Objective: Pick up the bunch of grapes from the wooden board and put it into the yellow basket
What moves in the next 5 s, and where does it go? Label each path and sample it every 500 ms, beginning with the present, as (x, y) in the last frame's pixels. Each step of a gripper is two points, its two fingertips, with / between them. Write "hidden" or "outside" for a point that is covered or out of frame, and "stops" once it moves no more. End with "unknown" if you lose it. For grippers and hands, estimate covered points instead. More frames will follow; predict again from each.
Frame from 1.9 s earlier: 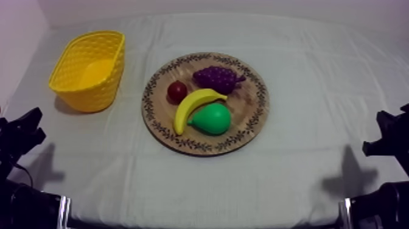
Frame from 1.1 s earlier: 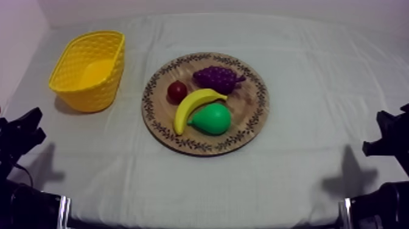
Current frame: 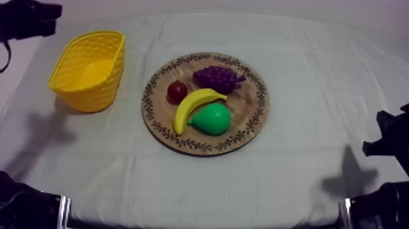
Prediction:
robot's left gripper: (59, 13)/(59, 13) outside outside outside (183, 7)/(183, 7) (188, 21)/(188, 21) (185, 30)/(185, 30) (174, 24)/(181, 52) (176, 22)/(187, 62) (195, 43)/(204, 80) (206, 57)/(214, 92)

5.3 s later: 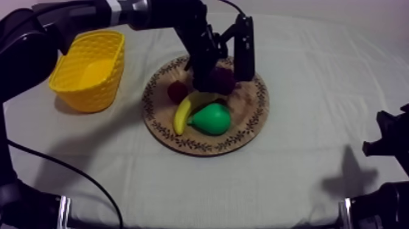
purple bunch of grapes: (218, 79) (218, 79) (219, 79) (220, 79) (221, 77) (221, 74) (221, 69) (223, 60) (199, 33) (139, 20) (78, 28)
red cherry: (177, 91) (169, 89) (168, 93) stops
robot's left gripper: (208, 59)/(216, 93) (209, 61)/(218, 93) (209, 64)/(219, 93) (209, 66)/(218, 93) (210, 70)/(217, 89) (210, 68)/(217, 87) (212, 63)/(218, 84) (215, 53)/(224, 79) (200, 28)/(216, 57) (127, 19)/(149, 35) (64, 45)/(87, 45)

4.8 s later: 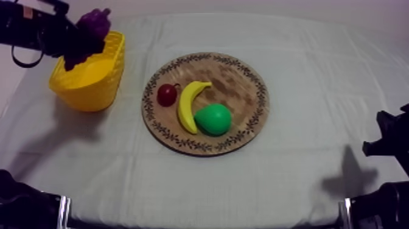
purple bunch of grapes: (89, 34) (61, 19) (69, 32) (77, 44) (85, 54) (93, 63) (97, 68) stops
robot's left gripper: (81, 45)/(104, 50) (53, 32)/(76, 29) (65, 44)/(87, 42) (74, 57)/(96, 55) (64, 59)/(100, 56) (67, 61)/(88, 60) (65, 69)/(66, 69) (52, 99)/(53, 99) (46, 117)/(46, 117) (40, 114)/(40, 114) (42, 113)/(42, 113)

